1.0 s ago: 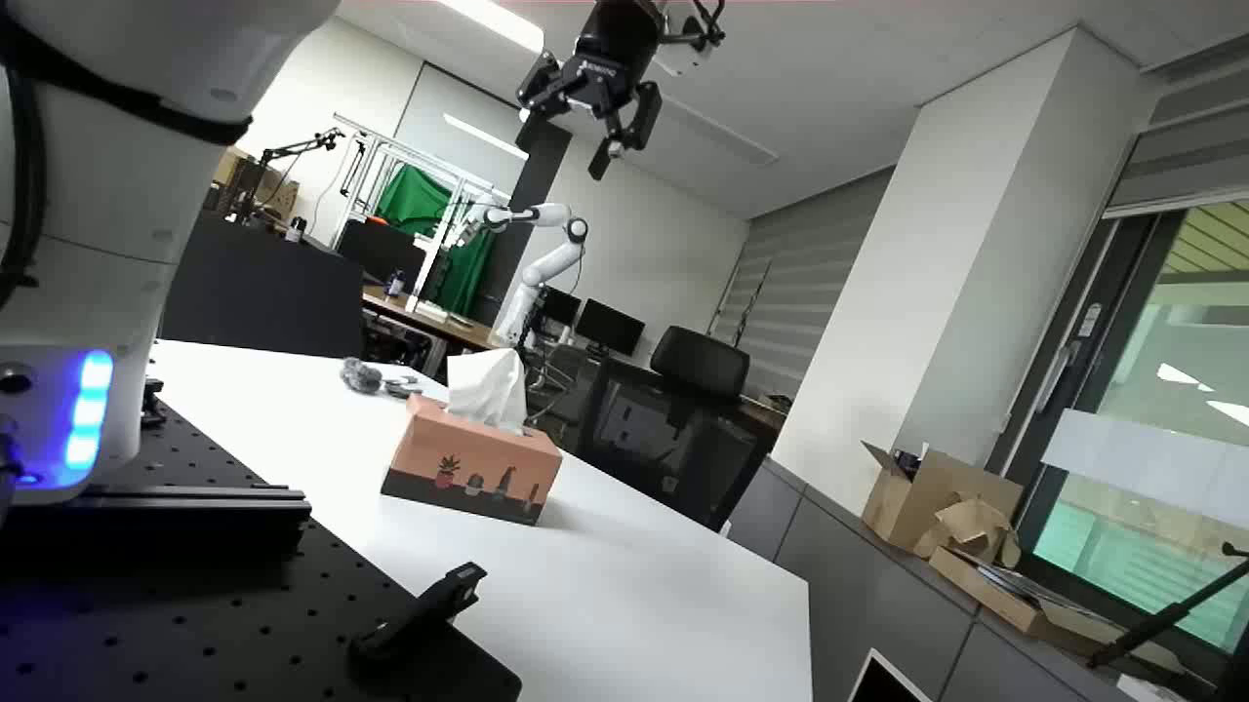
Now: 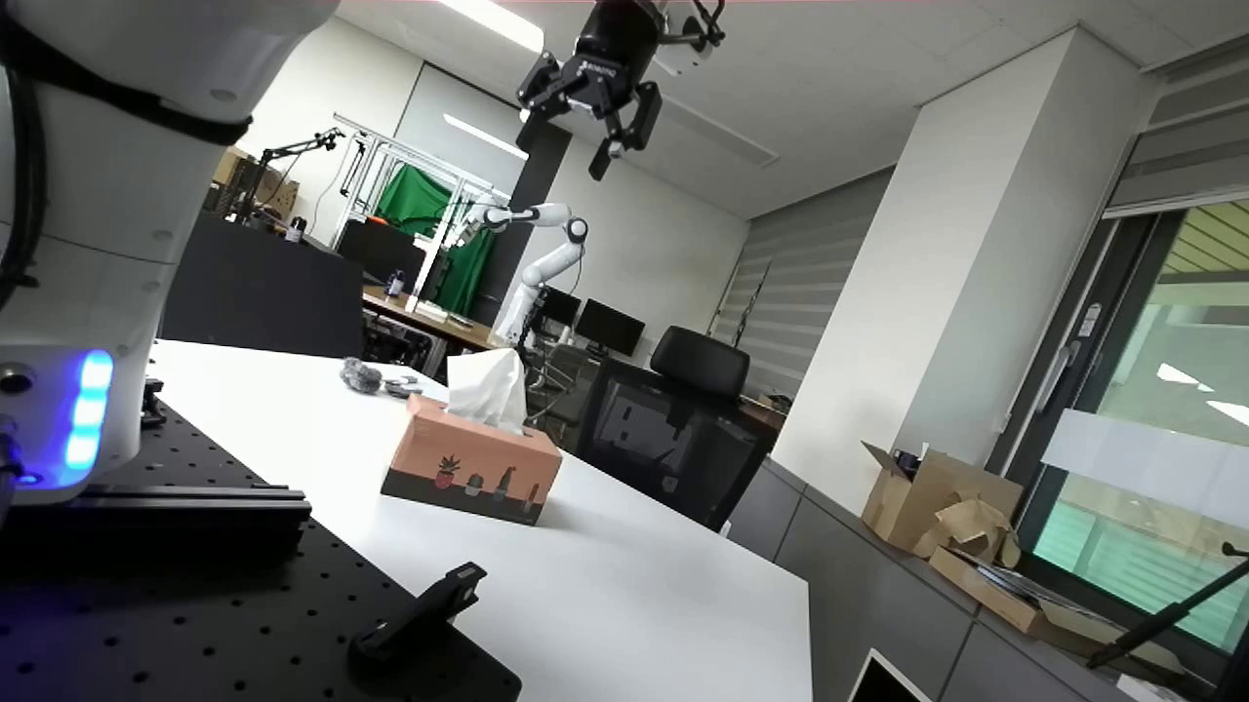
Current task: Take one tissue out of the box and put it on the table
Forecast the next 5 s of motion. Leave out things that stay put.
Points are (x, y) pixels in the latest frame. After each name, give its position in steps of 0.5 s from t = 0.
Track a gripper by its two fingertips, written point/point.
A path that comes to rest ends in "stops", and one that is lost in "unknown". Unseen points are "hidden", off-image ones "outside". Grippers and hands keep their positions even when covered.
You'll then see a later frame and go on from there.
gripper: (593, 175)/(527, 150) (628, 215)/(572, 199) (594, 255)/(549, 243) (549, 293)/(505, 284) (546, 300)/(502, 291) (546, 301)/(503, 291) (561, 298)/(527, 291) (547, 313)/(520, 306) (536, 332)/(515, 323) (523, 345)/(505, 336) (510, 361)/(494, 354)

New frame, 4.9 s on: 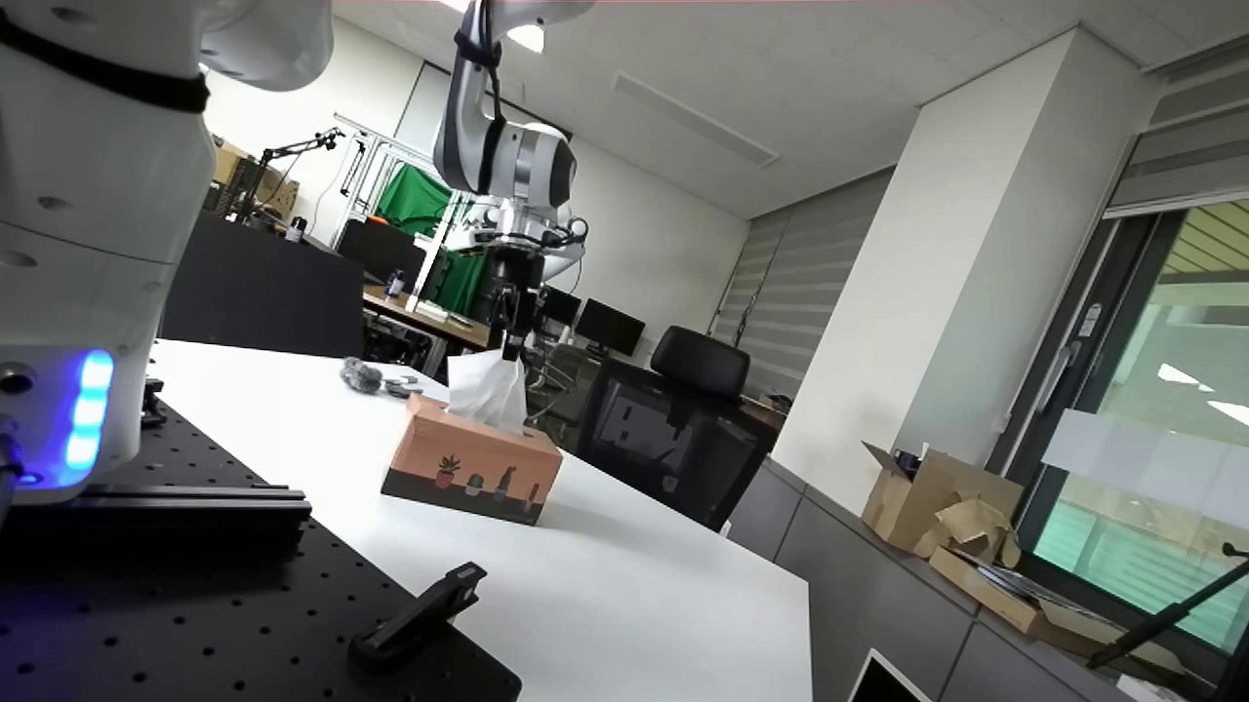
white tissue: (488, 390) (488, 392) (484, 394) (484, 395) (490, 390) (516, 361) (559, 369) (610, 396) (661, 424) (680, 477) (696, 514)
gripper: (511, 359)/(495, 351) (507, 381)/(493, 373) (501, 398)/(496, 395) (499, 397)/(499, 397) (506, 387)/(506, 387) (540, 339)/(540, 339) (599, 307)/(599, 307) (663, 327)/(663, 327) (696, 387)/(696, 387) (704, 456)/(704, 456) (731, 492)/(731, 492)

